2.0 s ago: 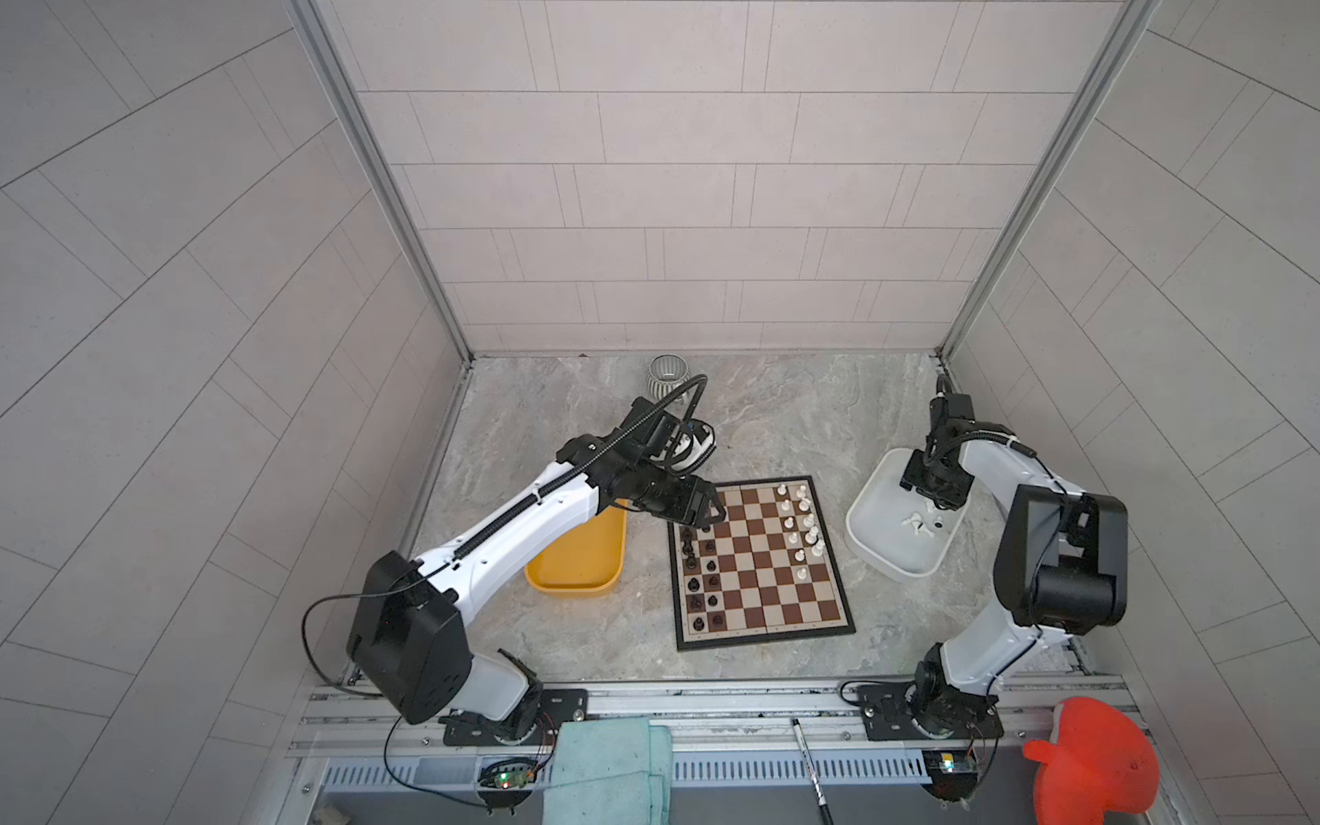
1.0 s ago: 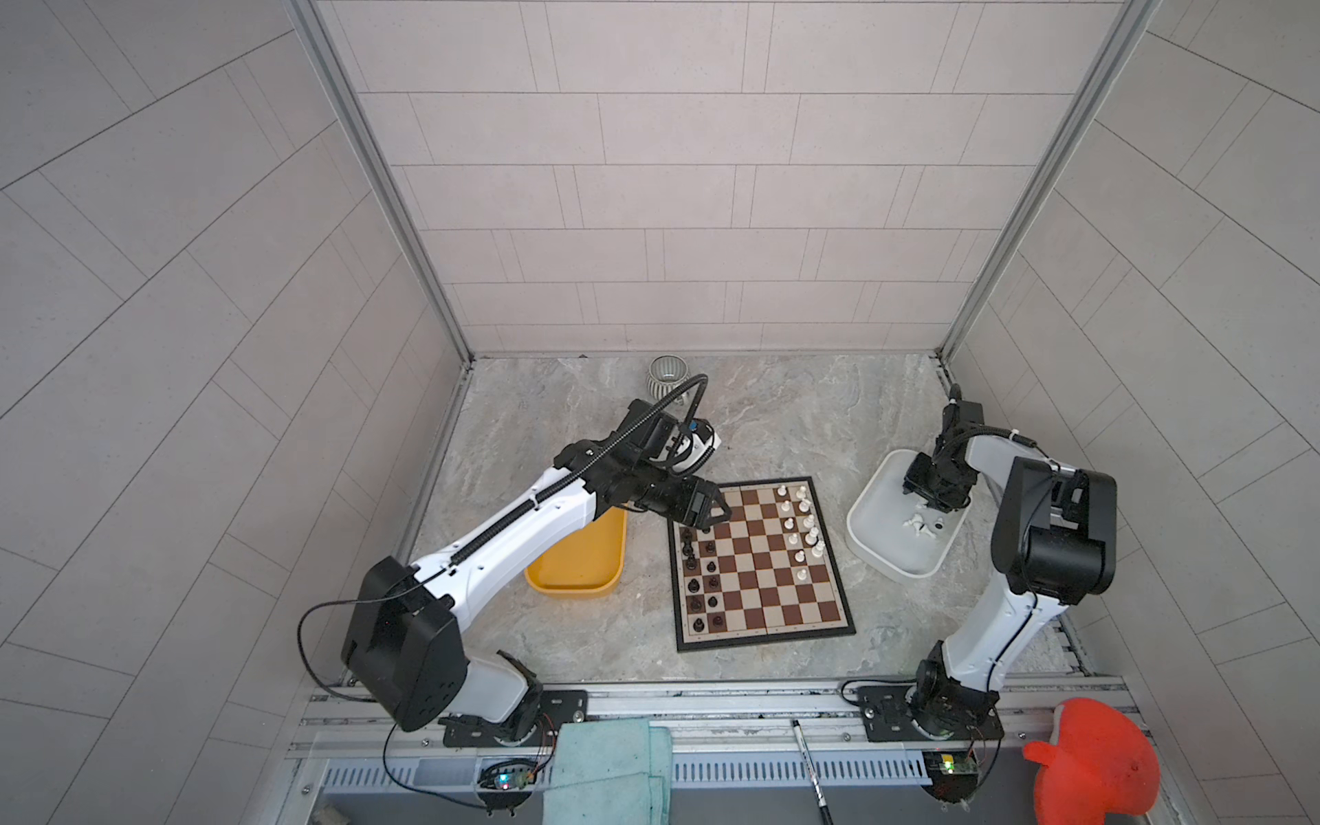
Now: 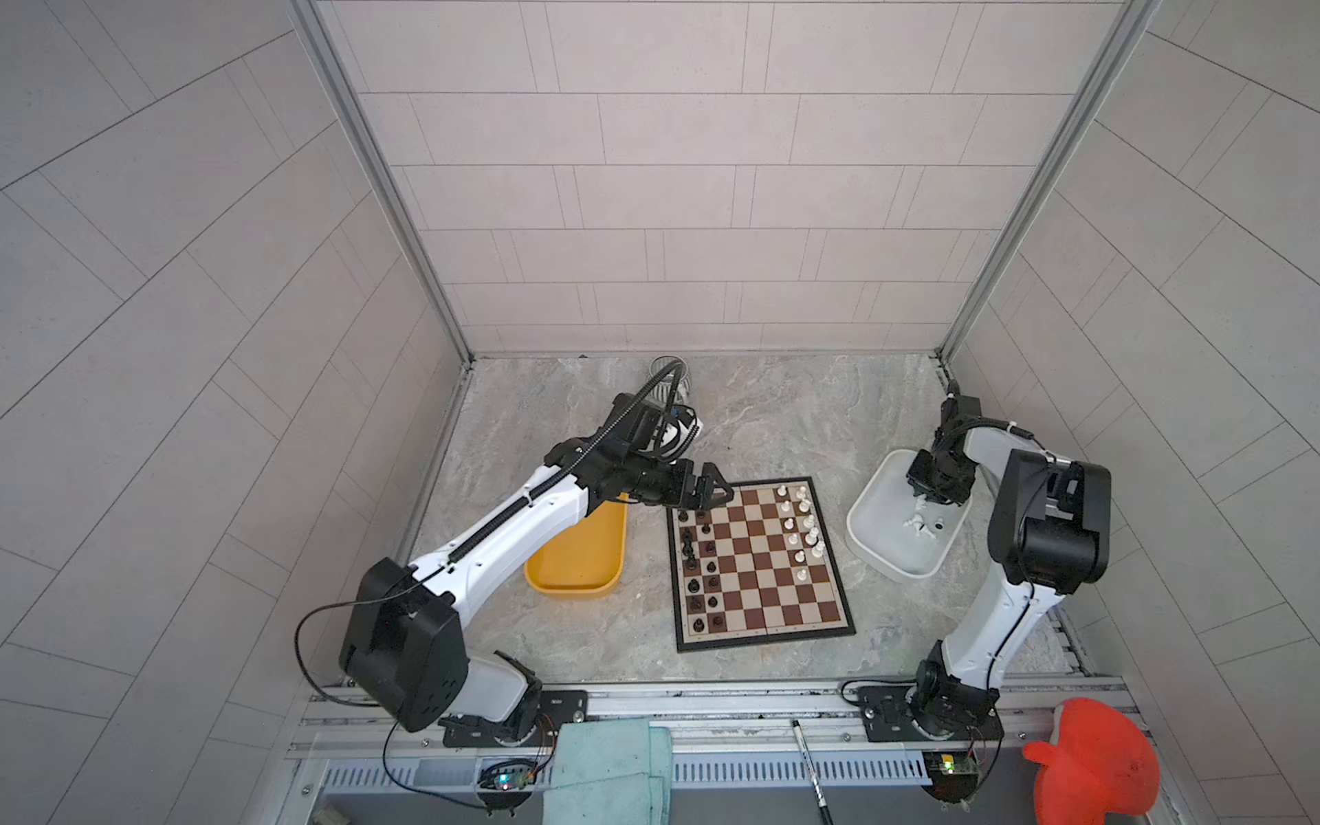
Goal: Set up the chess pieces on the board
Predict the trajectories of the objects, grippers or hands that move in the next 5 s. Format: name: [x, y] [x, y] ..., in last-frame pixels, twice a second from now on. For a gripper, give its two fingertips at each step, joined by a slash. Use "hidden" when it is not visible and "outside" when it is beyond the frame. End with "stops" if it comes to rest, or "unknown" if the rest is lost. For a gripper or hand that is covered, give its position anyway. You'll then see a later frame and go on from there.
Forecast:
white chess knight: [920, 503] [907, 478] [811, 439] [804, 436] [806, 455] [811, 481] hidden hidden hidden hidden hidden
left gripper: [732, 493]/[726, 503] [728, 450]/[720, 460] [802, 466]/[796, 476] [806, 444]/[801, 454] [809, 457]/[804, 468] [811, 478]/[806, 490] [827, 567]/[817, 575] [834, 583]/[824, 590] stops
right gripper: [914, 491]/[924, 497] [903, 468]/[912, 476] [813, 427]/[817, 439] [806, 425]/[810, 438] [825, 433]/[831, 450] [852, 443]/[859, 466] [901, 485]/[901, 505] [919, 502]/[916, 527] [926, 509]/[922, 536] stops

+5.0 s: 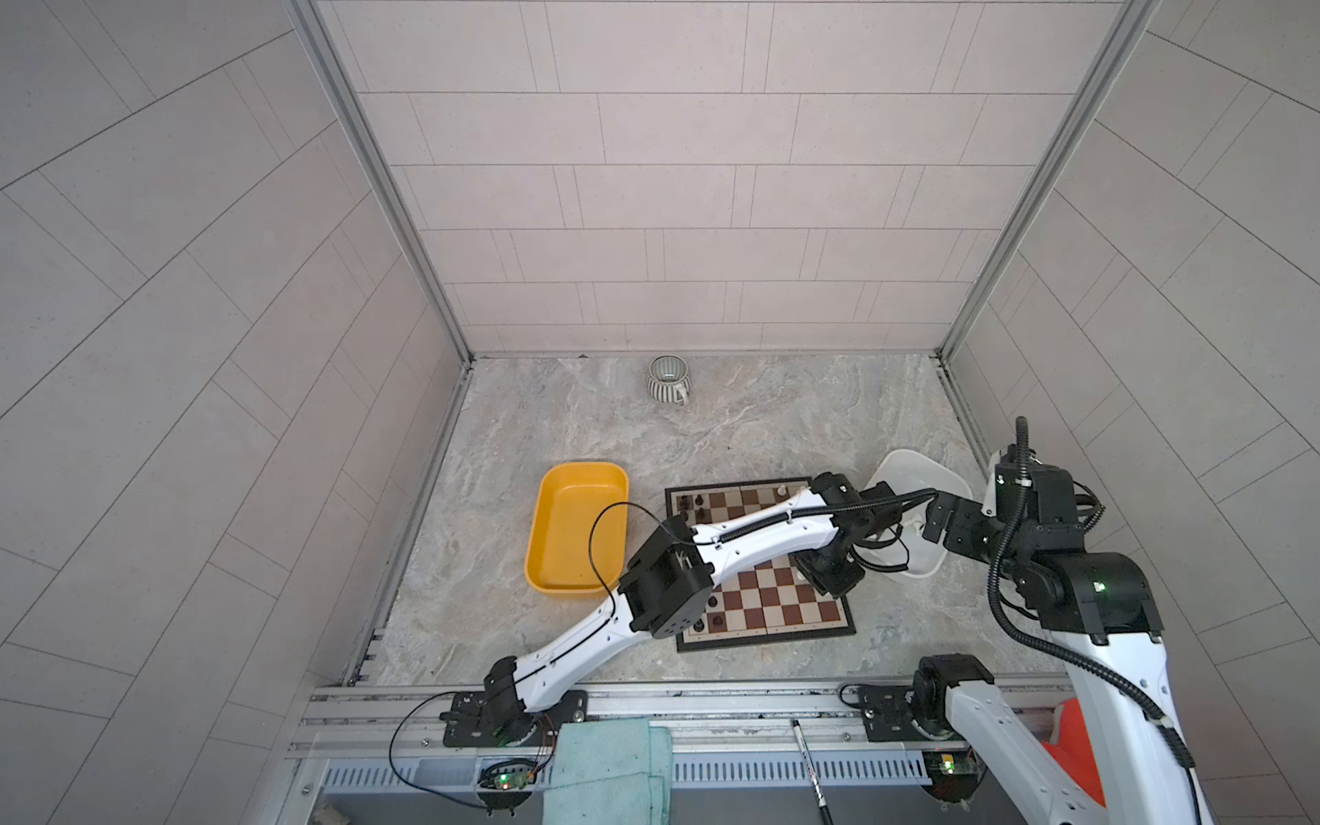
left gripper: [837, 590]/[827, 596] [838, 590]/[827, 596] [839, 588]/[827, 595] [839, 589]/[827, 595] [844, 589]/[831, 595] [823, 570]/[809, 577] [781, 539]/[769, 549] [739, 509]/[730, 521] [720, 497]/[711, 509] stops
right gripper: [928, 509]/[924, 538] [928, 509]/[924, 538] [928, 509]/[924, 538] [927, 509]/[923, 538] [924, 509]/[921, 538] [917, 507]/[919, 533] [910, 503]/[918, 525] [902, 499]/[916, 517] [897, 502]/[915, 516] [894, 508]/[913, 520] [888, 511]/[904, 521]

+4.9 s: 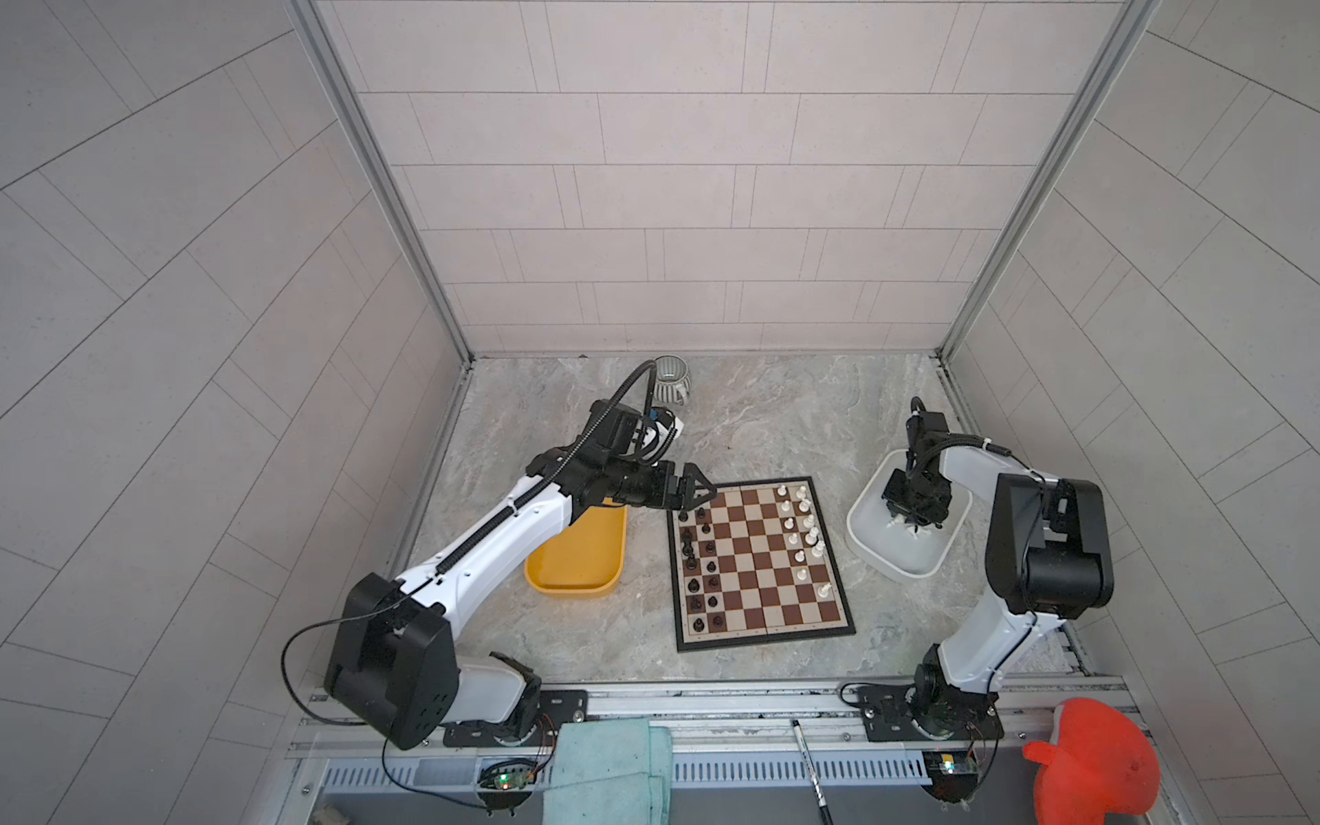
white chess bishop: [897, 520] [890, 517] [885, 516] [883, 510] [863, 474] [843, 458] [824, 447] [811, 463] hidden hidden hidden
left gripper: [718, 489]/[709, 501] [718, 488]/[709, 500] [715, 486]/[707, 498] [687, 467]/[677, 479] [752, 462]/[742, 473] [791, 456]/[781, 466] [823, 449]/[814, 459] [815, 464]/[809, 475] [822, 544]/[813, 553] [833, 577]/[823, 585] [835, 577]/[825, 584]
right gripper: [889, 511]/[905, 522] [883, 508]/[897, 517] [879, 505]/[891, 514] [879, 498]/[889, 506] [863, 461]/[871, 473] [843, 448]/[850, 460] [824, 438]/[830, 451] [837, 435]/[853, 456] [876, 466]/[890, 491] [895, 489]/[903, 516] [905, 498]/[909, 525]

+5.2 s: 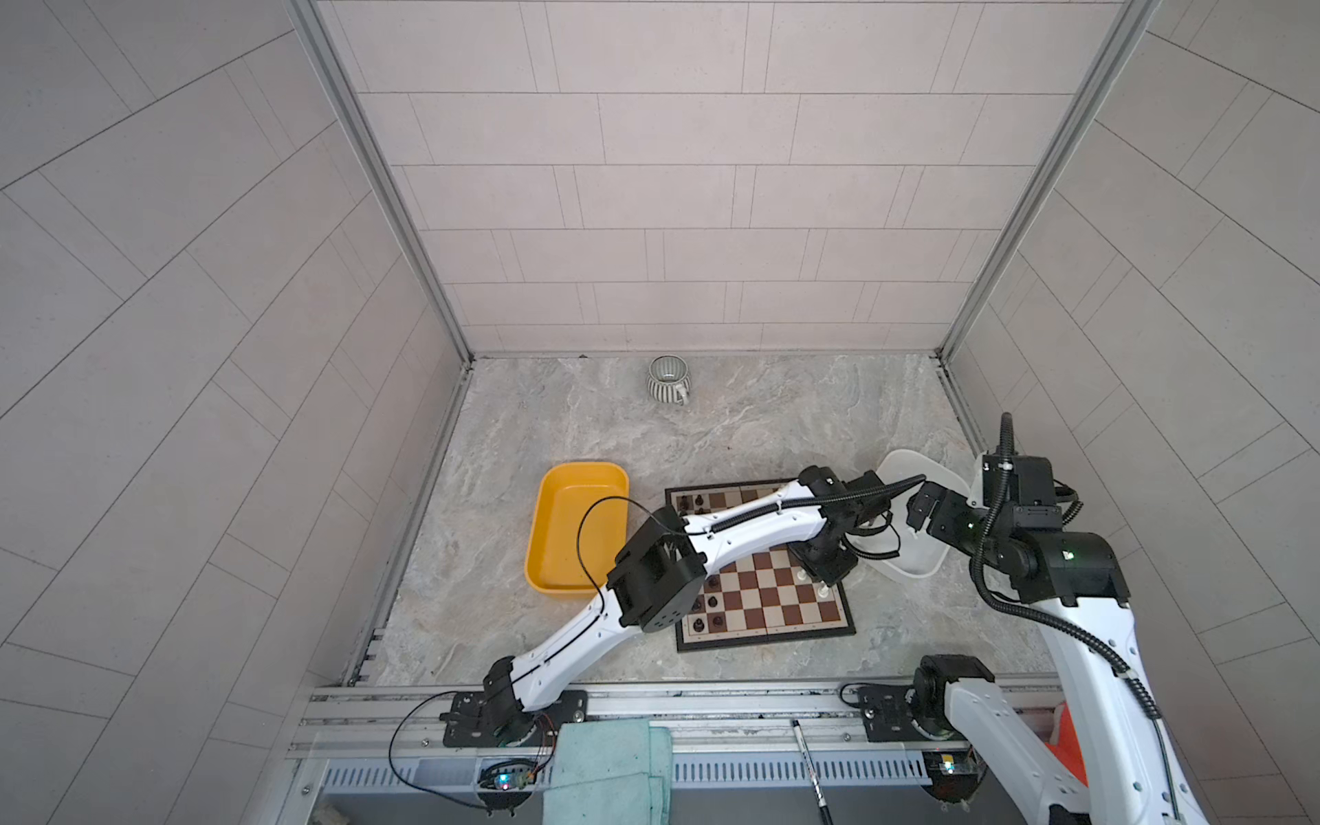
white chess rook: [918, 528] [918, 528] [918, 528] [918, 528] [918, 528] [918, 528] [918, 528] [918, 528] [918, 528] [914, 524] [894, 507]
left gripper: [835, 577]/[825, 584] [835, 577]/[825, 584] [835, 577]/[825, 584] [837, 577]/[825, 584] [830, 562]/[815, 568] [792, 484]/[778, 492] [697, 508]/[683, 520] stops

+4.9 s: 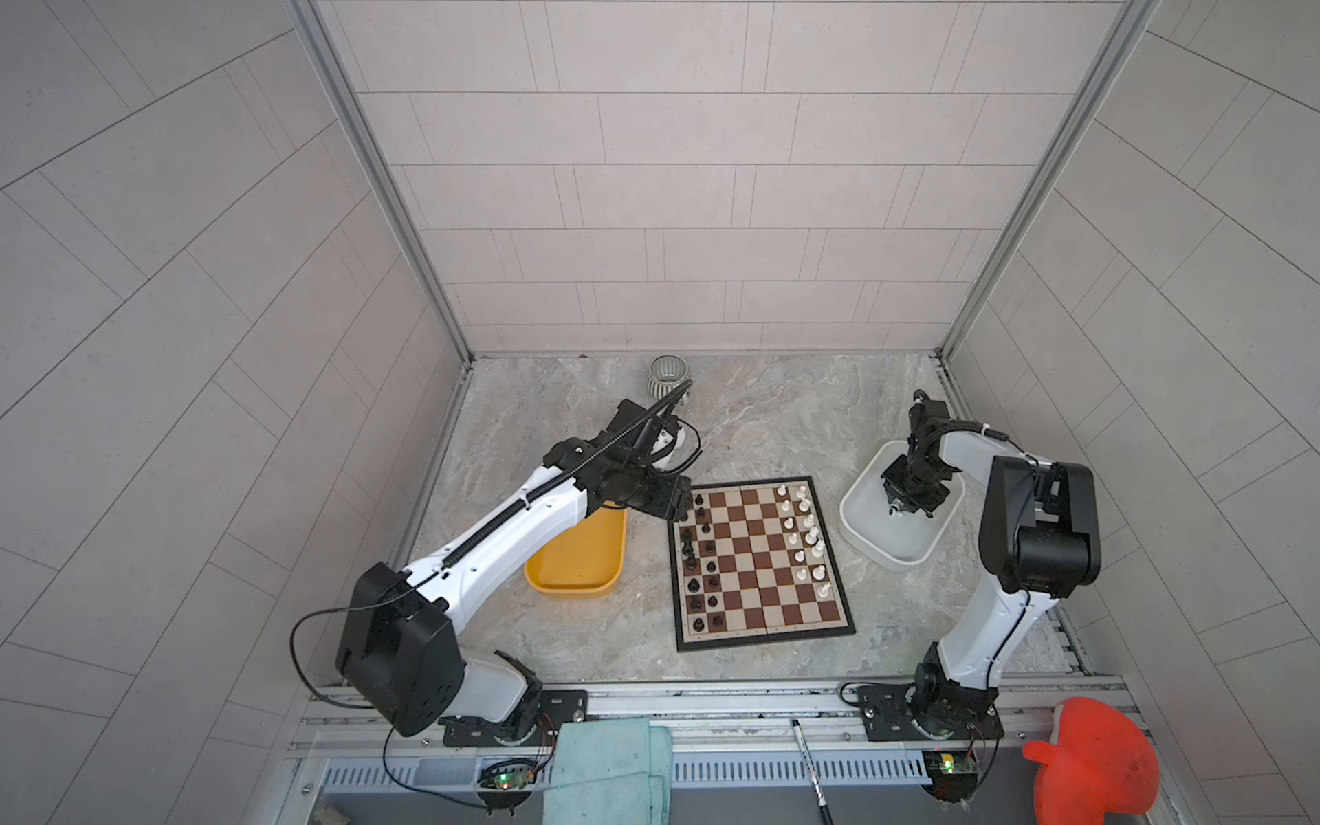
white chess rook: [895, 507] [891, 508] [889, 509] hidden hidden [740, 485] [739, 487] [740, 491] hidden hidden hidden
left gripper: [691, 511]/[679, 522] [691, 511]/[679, 522] [691, 511]/[679, 522] [696, 508]/[684, 520] [706, 488]/[695, 500] [718, 474]/[706, 485] [739, 483]/[727, 493] [745, 489]/[737, 499] [751, 491]/[743, 501] [765, 529]/[754, 540] [816, 607]/[806, 615]
right gripper: [887, 495]/[901, 509] [881, 498]/[897, 510] [883, 504]/[893, 512] [881, 483]/[889, 493] [825, 463]/[834, 475] [747, 483]/[754, 496] [736, 491]/[742, 503] [737, 491]/[743, 503] [749, 483]/[756, 501] [822, 436]/[841, 475] [922, 473]/[920, 491]

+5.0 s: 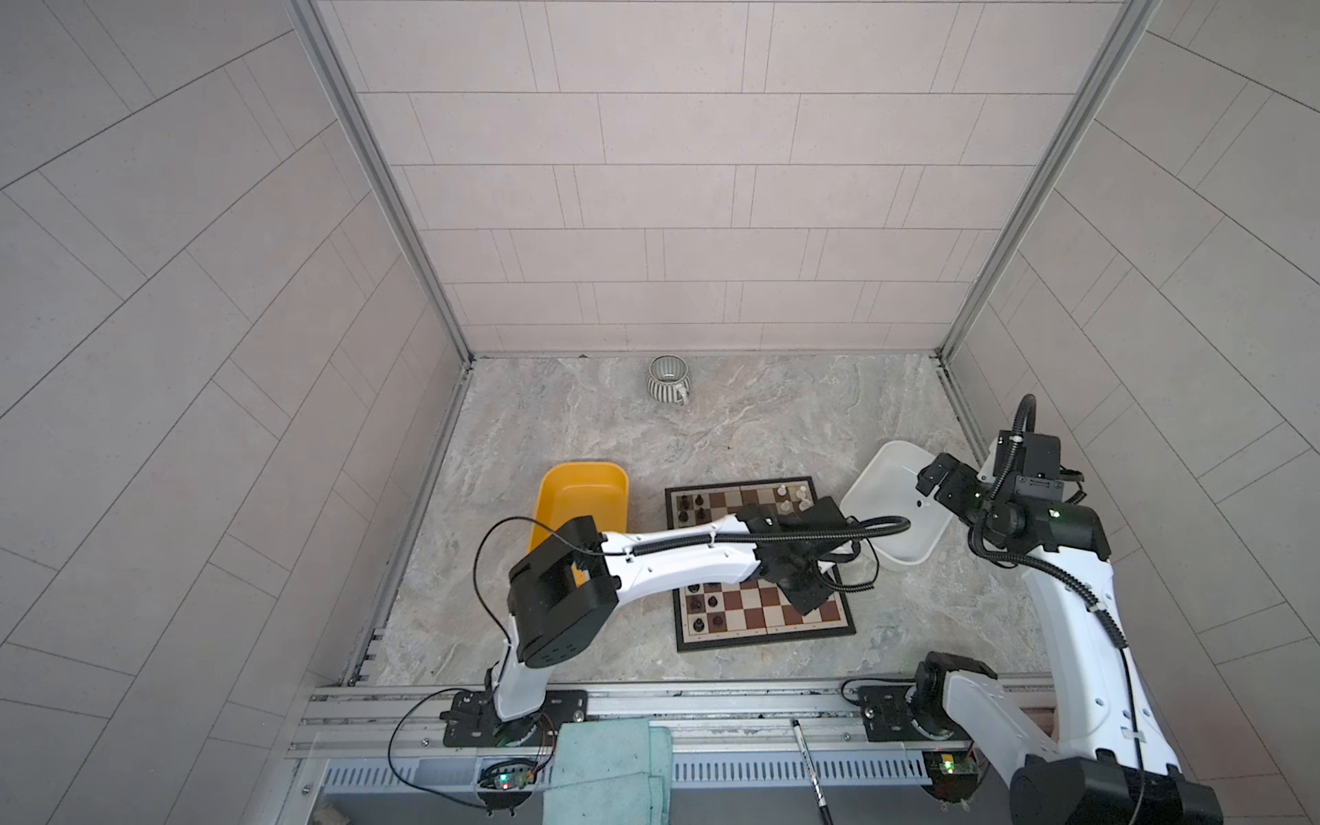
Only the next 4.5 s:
left gripper: [815, 606]/[804, 615] [835, 615]/[823, 623] [837, 623]/[825, 630] [841, 623]/[827, 631] [841, 610]/[827, 618] [752, 574]/[737, 583] [695, 553]/[683, 563] stops
right gripper: [922, 472]/[920, 491] [920, 481]/[920, 499] [916, 481]/[918, 499] [914, 481]/[918, 499] [912, 481]/[916, 499] [902, 468]/[913, 486] [898, 461]/[912, 482] [900, 468]/[915, 493] [904, 473]/[918, 502] [909, 478]/[921, 505]

